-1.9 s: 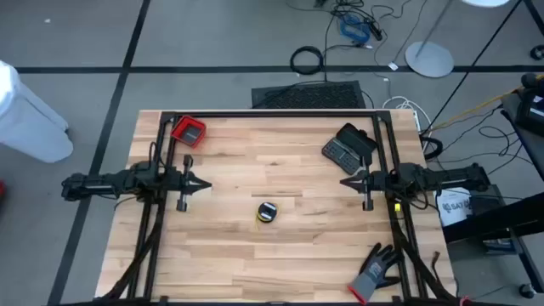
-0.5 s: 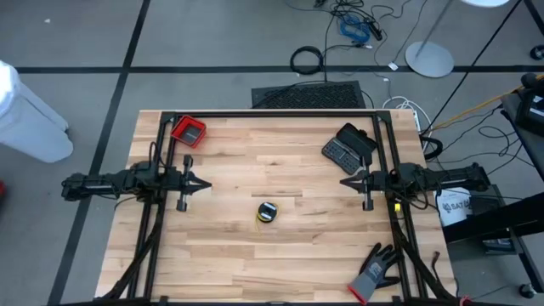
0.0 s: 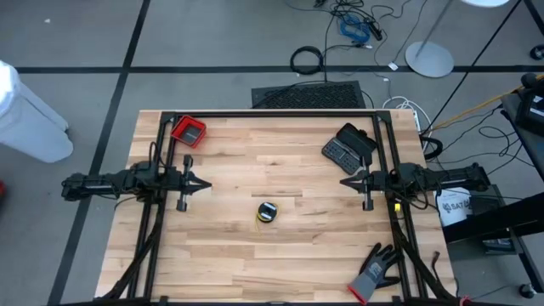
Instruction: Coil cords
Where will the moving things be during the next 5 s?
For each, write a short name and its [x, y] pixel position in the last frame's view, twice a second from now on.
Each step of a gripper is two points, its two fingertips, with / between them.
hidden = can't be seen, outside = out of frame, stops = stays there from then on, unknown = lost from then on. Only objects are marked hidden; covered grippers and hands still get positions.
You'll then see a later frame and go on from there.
robot's left gripper: [212, 186]/[212, 187] [212, 186]/[212, 187] [212, 186]/[212, 187] [212, 186]/[212, 187] [212, 186]/[212, 187] [212, 186]/[212, 187] [212, 186]/[212, 187] [212, 186]/[212, 187] [207, 179]/[207, 181] [196, 161]/[196, 162] [231, 190]/[231, 191]

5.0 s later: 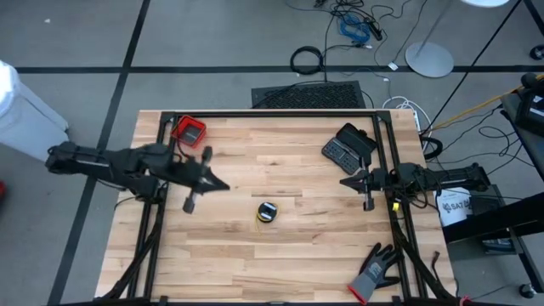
robot's left gripper: [231, 190]/[231, 191] [237, 201]/[236, 202] [238, 220]/[238, 221] [256, 217]/[255, 219] [267, 216]/[264, 225] [263, 213]/[258, 224] [262, 212]/[258, 222] [263, 210]/[259, 221] [263, 211]/[259, 221] [265, 208]/[262, 218] [265, 206]/[262, 216]
robot's right gripper: [339, 182]/[339, 182] [345, 174]/[345, 174] [311, 186]/[311, 186] [310, 194]/[310, 194] [315, 196]/[315, 196] stops

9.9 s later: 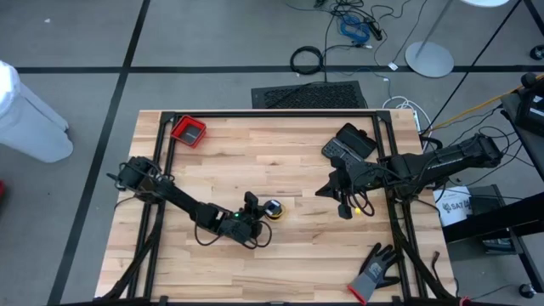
black wire spool: [273, 209] [273, 207] [275, 204] [275, 206] [263, 202] [258, 199] [256, 196] stops
yellow wire: [275, 214] [275, 213] [275, 212] [276, 216] [269, 217] [266, 214] stops
robot's left gripper: [267, 207]/[266, 210] [265, 203]/[265, 204] [268, 201]/[268, 201] [276, 206]/[276, 206] [254, 198]/[254, 198] [250, 194]/[250, 194] [246, 191]/[246, 191] stops
robot's right gripper: [316, 194]/[316, 194] [316, 194]/[316, 194] [315, 194]/[315, 194] [311, 191]/[311, 191] [289, 215]/[289, 215] [282, 237]/[280, 226] [281, 241]/[279, 229] [282, 235]/[281, 227] [282, 228]/[282, 228] [282, 224]/[282, 224] [287, 215]/[287, 215]

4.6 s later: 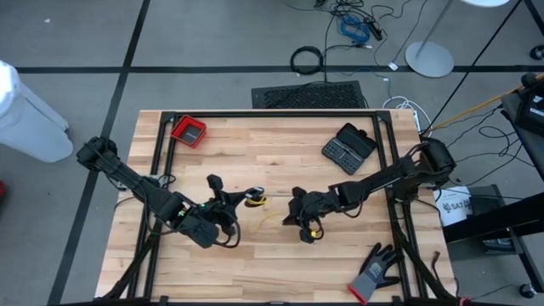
black wire spool: [254, 197] [254, 196] [253, 194] [253, 192] [253, 188] [252, 185] [252, 185] [252, 192] [256, 203] [260, 214] [262, 224]
yellow wire: [264, 211] [264, 210] [264, 210] [261, 211] [251, 214] [243, 217] [243, 214] [245, 209] [247, 220] [249, 230] [250, 238]
robot's left gripper: [246, 193]/[246, 193] [245, 192]/[245, 192] [244, 189]/[244, 189] [244, 189]/[244, 189] [244, 184]/[244, 184] [243, 182]/[243, 182] [243, 183]/[243, 183] [243, 187]/[243, 187] [251, 204]/[251, 204] [254, 212]/[254, 212] [255, 217]/[255, 217]
robot's right gripper: [284, 222]/[284, 222] [288, 217]/[288, 217] [288, 226]/[288, 226] [287, 224]/[287, 224] [280, 236]/[280, 236] [249, 259]/[249, 259] [246, 256]/[246, 255] [274, 254]/[272, 245] [275, 229]/[274, 219] [273, 226]/[273, 217] [270, 224]/[270, 215]

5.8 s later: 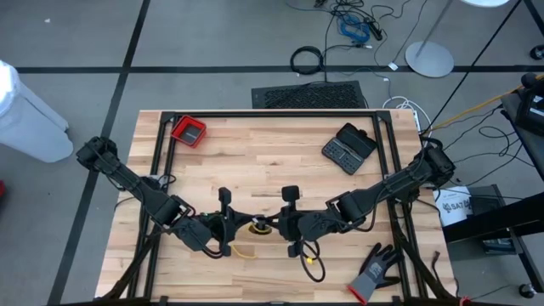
black wire spool: [261, 224] [261, 224] [261, 223] [261, 222] [263, 216] [263, 216] [264, 216] [262, 213] [257, 209] [250, 208] [245, 210]
yellow wire: [248, 238] [248, 238] [248, 237] [252, 226] [255, 227] [256, 227] [256, 228] [257, 227] [256, 225] [254, 224] [252, 222]
robot's left gripper: [254, 216]/[254, 216] [254, 216]/[254, 217] [253, 210]/[253, 218] [241, 207]/[243, 220] [246, 217]/[246, 231] [254, 214]/[254, 226] [257, 222]/[257, 222] [257, 220]/[257, 220] [252, 216]/[252, 216] [241, 217]/[241, 217] [237, 219]/[237, 219]
robot's right gripper: [266, 221]/[266, 218] [266, 219]/[266, 219] [266, 217]/[266, 217] [267, 216]/[267, 216] [269, 210]/[269, 210] [269, 209]/[269, 209] [269, 210]/[269, 210] [273, 215]/[273, 207] [280, 221]/[282, 210] [255, 222]/[257, 211] [253, 223]/[255, 213]

